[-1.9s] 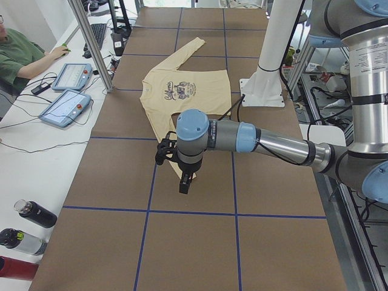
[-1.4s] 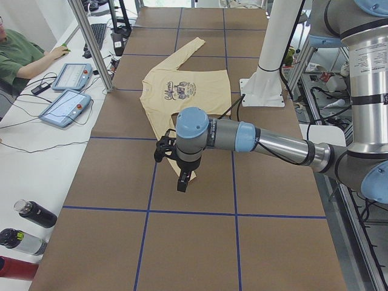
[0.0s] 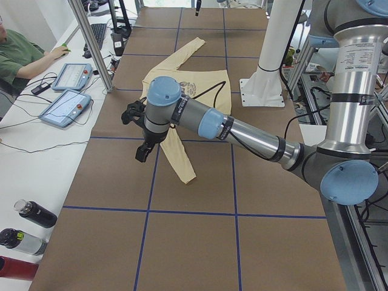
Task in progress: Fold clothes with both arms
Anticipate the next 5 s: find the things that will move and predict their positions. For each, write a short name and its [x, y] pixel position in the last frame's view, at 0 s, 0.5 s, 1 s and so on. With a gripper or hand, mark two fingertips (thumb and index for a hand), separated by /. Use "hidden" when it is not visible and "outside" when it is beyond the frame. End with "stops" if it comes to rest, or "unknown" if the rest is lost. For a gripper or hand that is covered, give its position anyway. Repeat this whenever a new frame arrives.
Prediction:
robot's right gripper: [197, 16]/[197, 12] [197, 30]/[198, 26] [195, 37]/[196, 35] [196, 39]/[197, 37] [196, 39]/[197, 38] [197, 38]/[197, 38] [187, 39]/[187, 39] [163, 42]/[163, 42] [155, 49]/[155, 49] [156, 74]/[156, 74] [150, 82]/[154, 80]

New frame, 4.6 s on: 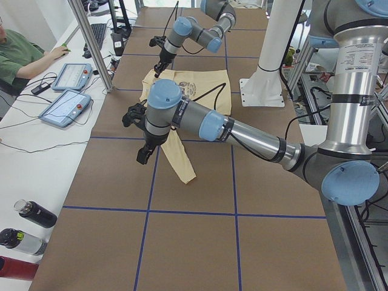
robot's left gripper: [144, 162]/[158, 145] [144, 161]/[158, 144] [146, 152]/[161, 136] [159, 146]/[174, 132] [177, 157]/[188, 144] [180, 169]/[191, 156] [182, 177]/[192, 166] [187, 178]/[196, 168] [187, 178]/[195, 170] [189, 177]/[192, 173] [189, 168]/[189, 168]
robot's right gripper: [156, 77]/[156, 77] [148, 82]/[153, 80] [144, 72]/[153, 67] [149, 50]/[155, 43] [164, 27]/[166, 20] [179, 13]/[179, 8] [182, 11]/[182, 6] stops

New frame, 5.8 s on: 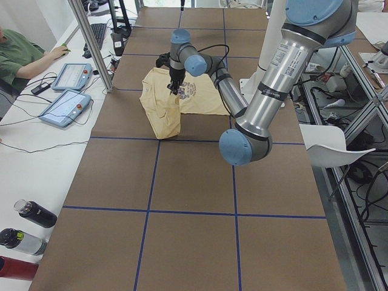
robot's left gripper: [176, 96]/[176, 96] [167, 68]/[167, 68] [169, 57]/[169, 57] [175, 54]/[175, 53] [176, 60]/[177, 51] [185, 80]/[188, 69] [198, 95]/[201, 83] [214, 107]/[216, 95] [229, 113]/[229, 102] [232, 112]/[232, 107] [231, 114]/[232, 109]
robot's right gripper: [182, 11]/[182, 6] [182, 11]/[182, 6] [182, 11]/[182, 6] [182, 11]/[182, 6] [180, 14]/[181, 10] [186, 23]/[188, 20] [198, 37]/[201, 33] [214, 51]/[217, 46] [219, 57]/[222, 51] [218, 61]/[221, 55] [218, 61]/[221, 55]

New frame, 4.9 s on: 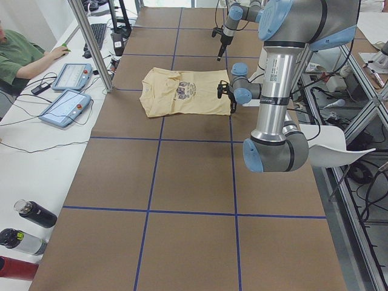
robot's right gripper: [218, 61]/[221, 55] [218, 61]/[221, 55] [218, 61]/[221, 55] [218, 61]/[221, 55] [218, 61]/[221, 55] [219, 63]/[222, 57] [222, 68]/[224, 64] [225, 70]/[226, 67] [226, 71]/[227, 69] stops

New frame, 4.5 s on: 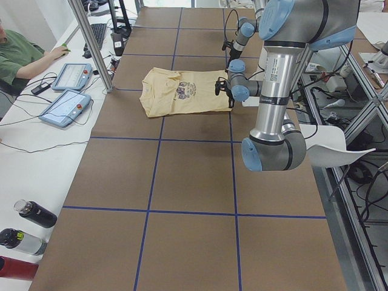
yellow long-sleeve shirt: [184, 91] [185, 90] [185, 89] [188, 88] [197, 87] [200, 87] [195, 88] [192, 89] stops
robot's left gripper: [230, 108]/[230, 108] [230, 108]/[230, 107] [230, 107]/[230, 107] [235, 95]/[235, 94] [246, 74]/[246, 74] [221, 79]/[221, 79] [194, 86]/[194, 86] [181, 94]/[181, 94] [174, 103]/[175, 98] [192, 105]/[195, 94] [208, 108]/[210, 100]
robot's right gripper: [226, 72]/[227, 70] [226, 72]/[227, 71] [226, 70]/[226, 70] [227, 54]/[227, 54] [238, 33]/[238, 33] [216, 44]/[216, 44] [191, 49]/[191, 49] [177, 52]/[177, 52] [168, 60]/[170, 58] [166, 56]/[170, 50] [166, 56]/[170, 50]

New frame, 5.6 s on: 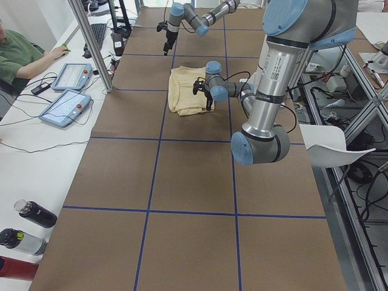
yellow long-sleeve shirt: [191, 91] [190, 92] [189, 93] [184, 96] [171, 100] stops
green-handled grabber stick: [75, 32] [75, 32] [75, 32] [75, 32] [75, 32] [75, 32] [75, 31] [71, 29] [66, 26] [66, 31] [66, 36]
human hand: [64, 47]/[69, 50] [64, 47]/[69, 50] [64, 47]/[69, 50] [64, 47]/[69, 50] [64, 47]/[69, 50] [64, 47]/[68, 50] [63, 47]/[67, 50] [60, 44]/[64, 47] [57, 42]/[61, 45] [54, 46]/[59, 49] [52, 51]/[57, 54]
robot's left gripper: [209, 111]/[210, 105] [211, 110]/[212, 108] [206, 109]/[207, 109] [179, 119]/[179, 119] [146, 110]/[146, 110] [139, 101]/[141, 99] [146, 107]/[153, 97] [148, 107]/[156, 97] stops
robot's right gripper: [166, 55]/[170, 50] [166, 55]/[170, 50] [166, 56]/[171, 50] [166, 56]/[171, 50] [165, 56]/[170, 50] [165, 57]/[170, 51] [165, 69]/[170, 63] [164, 86]/[168, 77] [171, 92]/[171, 81] [172, 89]/[170, 78] [168, 77]/[166, 66]

